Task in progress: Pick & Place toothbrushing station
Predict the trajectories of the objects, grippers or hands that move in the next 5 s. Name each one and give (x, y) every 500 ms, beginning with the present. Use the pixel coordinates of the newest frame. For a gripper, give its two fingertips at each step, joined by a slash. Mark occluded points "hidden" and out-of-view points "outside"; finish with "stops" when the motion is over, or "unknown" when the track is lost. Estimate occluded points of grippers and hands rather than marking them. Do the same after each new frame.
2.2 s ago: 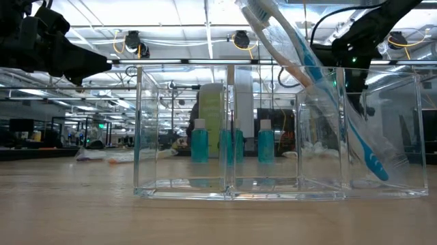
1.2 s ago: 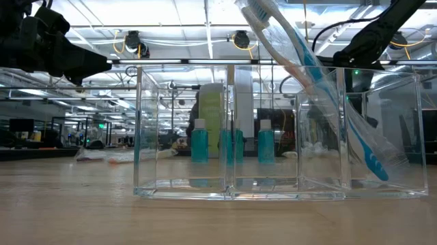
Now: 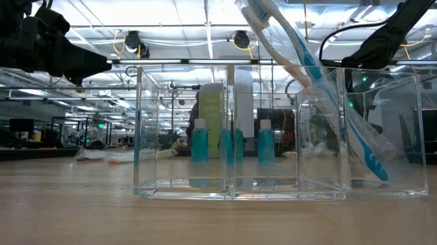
clear acrylic organizer: (281, 132) (281, 132) (281, 132) (281, 132) (281, 132) (281, 132) (281, 132) (281, 132) (281, 132) (281, 132) (269, 132)
wrapped blue toothbrush: (320, 84) (320, 84) (320, 84) (320, 84) (320, 84) (321, 83) (331, 80) (343, 78) (348, 77) (361, 74) (344, 75)
wrapped orange toothbrush with yellow bristles: (309, 88) (309, 88) (309, 88) (309, 88) (309, 88) (309, 88) (313, 86) (319, 82) (323, 82) (334, 78) (324, 78)
wrapped green toothbrush: (328, 151) (326, 144) (319, 122) (312, 82) (292, 46) (269, 37) (259, 23) (252, 4) (225, 3) hidden hidden
robot's right gripper: (345, 169)/(350, 169) (348, 161)/(349, 161) (335, 123)/(336, 123) (313, 85)/(314, 86) (292, 57)/(292, 59) (244, 43)/(244, 45) (224, 12)/(223, 15) outside outside outside outside

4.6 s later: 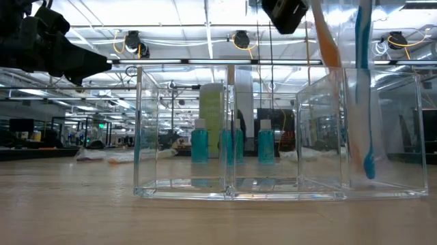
clear acrylic organizer: (281, 132) (266, 132) (254, 132) stops
wrapped blue toothbrush: (364, 73) (339, 75) (319, 76) stops
wrapped orange toothbrush with yellow bristles: (337, 78) (321, 78) (307, 79) (304, 80) (301, 80) (299, 81) (297, 82) (295, 82) stops
wrapped green toothbrush: hidden hidden hidden hidden (309, 13) (303, 29) (297, 44) (295, 58) (294, 72) (294, 82) (295, 90)
robot's right gripper: outside outside outside outside outside (282, 38)/(282, 40) (279, 56)/(279, 57) (284, 73)/(284, 75) (285, 91)/(285, 93) (288, 89)/(285, 97) (305, 20)/(297, 36)

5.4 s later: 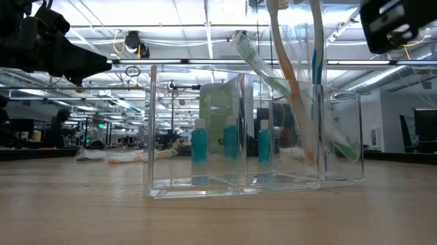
clear acrylic organizer: (254, 132) (251, 132) (245, 133) (238, 134) (236, 135) (236, 135) (236, 135) (237, 135) (243, 135) (250, 135) (250, 135)
wrapped blue toothbrush: (318, 76) (313, 77) (303, 79) (284, 83) (281, 84) (281, 84) (281, 84) (283, 83) (294, 81) (302, 80) (302, 80)
wrapped orange toothbrush with yellow bristles: (293, 83) (287, 84) (277, 88) (262, 94) (259, 95) (259, 95) (259, 95) (261, 95) (273, 93) (282, 91) (282, 91)
wrapped green toothbrush: (296, 97) (298, 96) (294, 96) (283, 96) (281, 97) (281, 97) (281, 97) (284, 97) (299, 98) (311, 99) (311, 99)
robot's right gripper: outside (305, 68)/(305, 68) (226, 113)/(226, 113) (216, 98)/(216, 98) outside (291, 106)/(291, 106) (278, 121)/(278, 121) (276, 123)/(276, 123) (294, 120)/(294, 120) (293, 113)/(292, 113) (290, 107)/(291, 108)

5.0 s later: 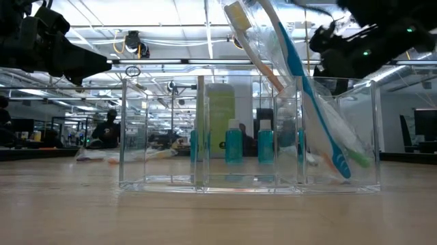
wrapped orange toothbrush: (313, 154) (313, 154) (313, 154) (313, 154) (313, 153) (319, 134) (326, 111) (341, 51) (378, 14) (328, 3) (295, 33)
robot's right gripper: (290, 107)/(291, 108) (303, 143)/(312, 143) (302, 160)/(310, 159) (311, 165)/(314, 165) (311, 153)/(311, 153) (312, 125)/(312, 125) (322, 108)/(322, 108) (334, 52)/(333, 52) (357, 14)/(356, 15) (302, 2)/(301, 3) (273, 39)/(272, 40)

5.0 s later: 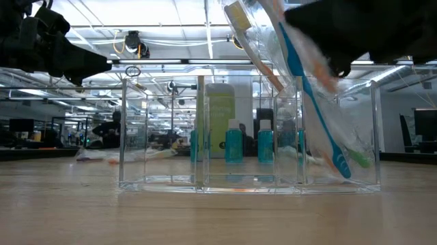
wrapped green toothbrush: (311, 99) (313, 102) (316, 105) (316, 105) (316, 105) (316, 105) (317, 105) (320, 105) (324, 104) stops
wrapped orange toothbrush: (295, 33) (296, 46) (298, 59) (297, 59) (296, 59) (296, 59) (289, 66) (286, 69) (286, 71) stops
robot's right gripper: (273, 39)/(272, 40) (276, 64)/(276, 64) (283, 63)/(277, 71) outside/(267, 10) outside outside outside outside outside outside (224, 11)/(224, 11)

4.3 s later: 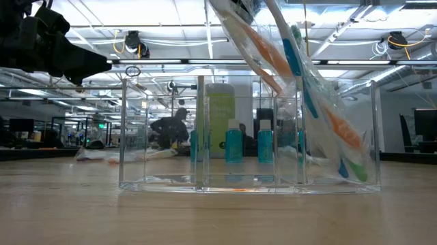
wrapped green and white toothbrush: (299, 154) (299, 154) (299, 154) (299, 154) (299, 154) (299, 154) (299, 154) (300, 150) (303, 123) (300, 73) (341, 17)
robot's right gripper: outside outside outside (289, 80)/(289, 80) (295, 132)/(301, 131) (297, 162)/(304, 159) (312, 167)/(319, 165) (322, 168)/(322, 168) (306, 133)/(307, 133) (296, 77)/(296, 77) (316, 9)/(316, 10)

